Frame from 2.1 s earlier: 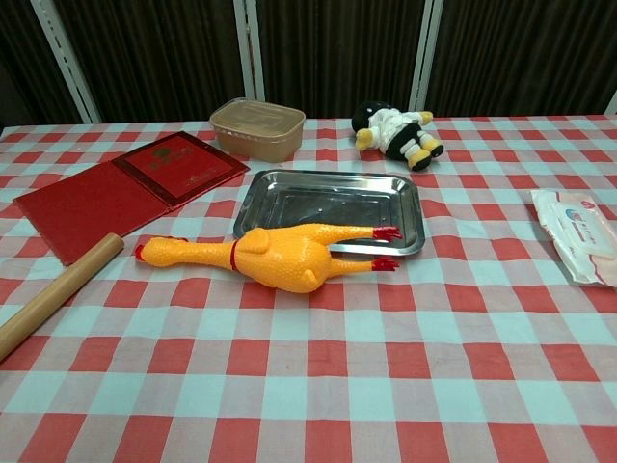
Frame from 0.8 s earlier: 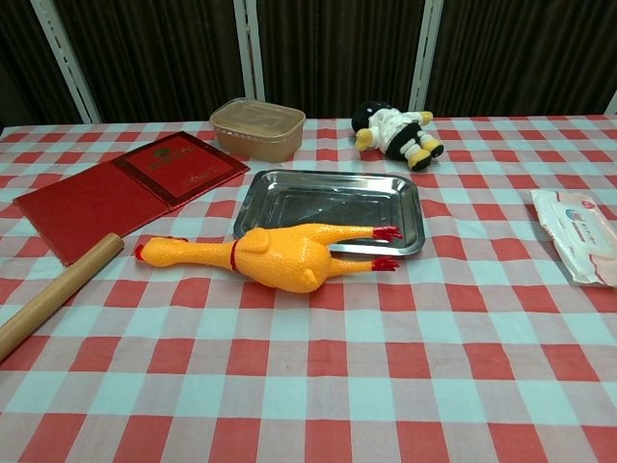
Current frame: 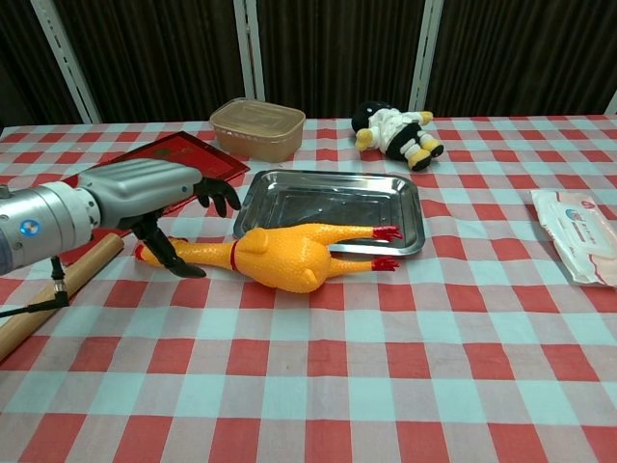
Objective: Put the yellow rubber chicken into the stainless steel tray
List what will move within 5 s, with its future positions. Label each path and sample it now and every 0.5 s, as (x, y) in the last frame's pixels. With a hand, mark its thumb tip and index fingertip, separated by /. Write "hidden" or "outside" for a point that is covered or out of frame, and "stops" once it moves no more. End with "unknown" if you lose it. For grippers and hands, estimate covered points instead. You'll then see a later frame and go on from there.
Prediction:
yellow rubber chicken: (275, 256) (275, 256) (273, 265) (273, 266) (274, 264) (277, 265) (293, 254) (326, 210) (355, 162) (376, 145) (440, 157)
left robot hand: (203, 275)/(238, 207) (229, 302)/(261, 231) (223, 314)/(258, 241) (228, 307)/(256, 242) (229, 296)/(249, 242) (229, 288)/(242, 245) (245, 267)/(252, 232) (275, 219)/(283, 183) (302, 170)/(312, 131) (322, 153)/(331, 114) (381, 167)/(389, 125)
right robot hand: outside outside outside outside outside outside outside outside outside (612, 158)/(544, 35) (550, 210)/(485, 81)

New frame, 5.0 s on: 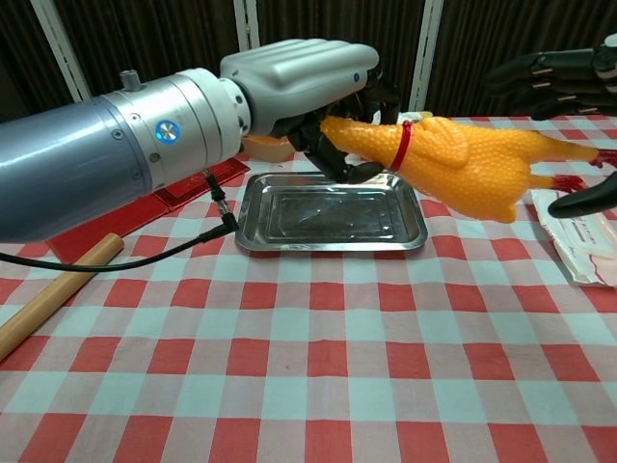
yellow rubber chicken: (440, 157) (465, 158) (487, 160) (486, 158) (476, 158) (477, 160) (485, 161) (496, 157) (495, 155) stops
left robot hand: (381, 167)/(389, 125) (407, 168)/(413, 125) (431, 171)/(435, 128) (430, 173)/(432, 130) (414, 181)/(415, 138) (408, 180)/(408, 141) (413, 172)/(409, 138) (421, 161)/(413, 129) stops
right robot hand: (550, 210)/(485, 81) (528, 225)/(472, 112) (523, 222)/(472, 115) (519, 211)/(483, 118) (513, 197)/(497, 121) (517, 194)/(507, 124) (527, 200)/(517, 128) (545, 209)/(517, 121) (552, 205)/(523, 120) (551, 195)/(538, 124) (550, 196)/(537, 125)

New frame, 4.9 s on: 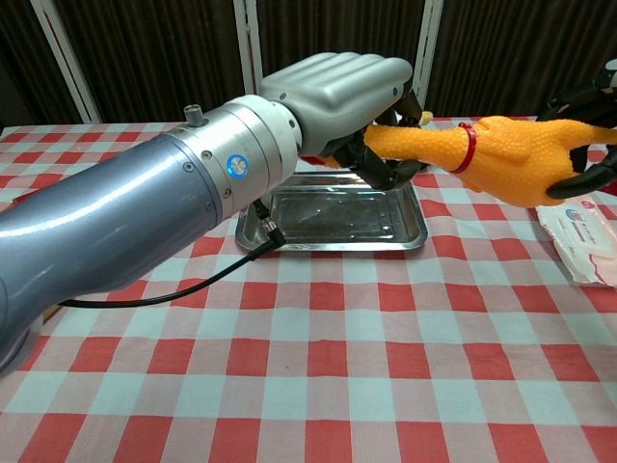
yellow rubber chicken: (490, 155) (494, 161) (492, 150) (504, 152) (507, 141) (507, 141) (502, 140) (472, 128) (377, 128) (327, 154) (342, 181)
left robot hand: (419, 164)/(411, 130) (420, 153)/(411, 123) (421, 147)/(413, 116) (437, 152)/(424, 120) (432, 147)/(422, 114) (429, 154)/(420, 120) (420, 149)/(410, 115) (389, 141)/(379, 107) (311, 144)/(302, 115) (279, 169)/(269, 146) (297, 196)/(290, 171)
right robot hand: (549, 192)/(535, 123) (556, 211)/(543, 133) (569, 221)/(516, 117) (548, 210)/(516, 120) (536, 196)/(525, 110) (538, 191)/(530, 109) (554, 198)/(537, 106) (593, 191)/(540, 81) outside outside outside

